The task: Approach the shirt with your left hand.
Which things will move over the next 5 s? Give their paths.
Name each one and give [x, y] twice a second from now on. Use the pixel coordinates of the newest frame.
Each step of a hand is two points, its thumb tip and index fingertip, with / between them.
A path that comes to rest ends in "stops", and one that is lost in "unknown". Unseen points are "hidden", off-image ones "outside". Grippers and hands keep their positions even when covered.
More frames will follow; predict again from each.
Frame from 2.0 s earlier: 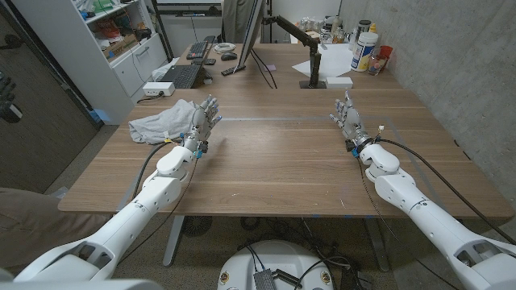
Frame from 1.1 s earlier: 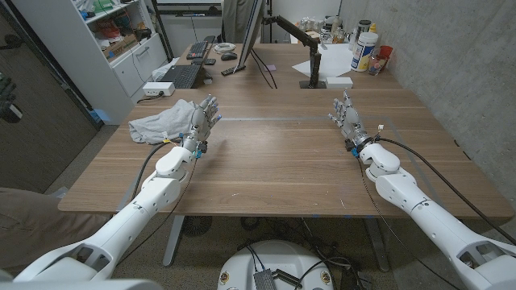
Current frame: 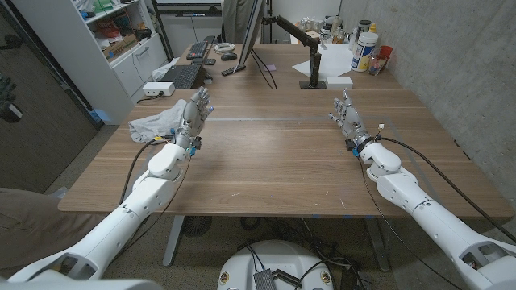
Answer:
left robot hand: [202, 87]/[206, 89] [199, 84]/[201, 86] [197, 84]/[196, 84] [197, 83]/[191, 80] [197, 84]/[187, 77] [197, 85]/[183, 76] [194, 85]/[179, 73] [189, 85]/[173, 71] [184, 84]/[167, 70] [179, 82]/[162, 69] [178, 83]/[160, 70]

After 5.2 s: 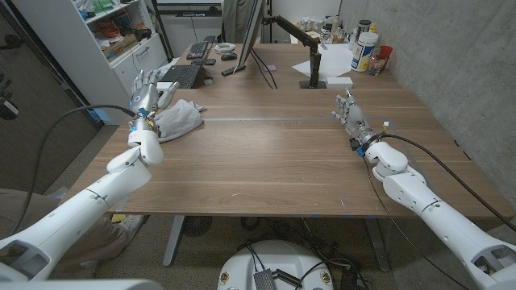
left robot hand: [177, 83]/[160, 70] [174, 85]/[156, 74] [172, 88]/[154, 77] [172, 90]/[154, 80] [173, 91]/[155, 83] [176, 93]/[158, 85] [177, 94]/[161, 86] [178, 96]/[162, 88] [180, 98]/[163, 90] stops

